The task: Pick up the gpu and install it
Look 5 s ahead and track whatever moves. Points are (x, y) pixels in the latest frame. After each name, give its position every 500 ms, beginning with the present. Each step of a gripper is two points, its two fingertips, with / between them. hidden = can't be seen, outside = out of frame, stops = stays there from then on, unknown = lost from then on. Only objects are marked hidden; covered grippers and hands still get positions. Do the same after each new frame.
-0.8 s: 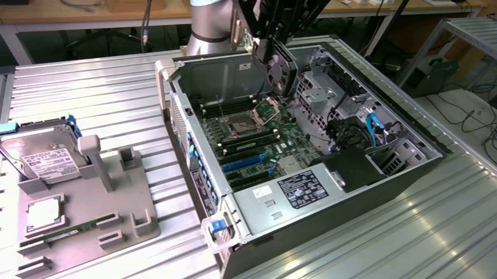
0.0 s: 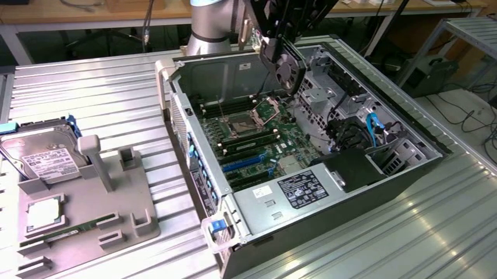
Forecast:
graphics card with black fan: (277, 55) (284, 53) (290, 52) stops
gripper: (282, 57)/(272, 58) (291, 55)/(281, 57) (298, 54)/(289, 56) stops

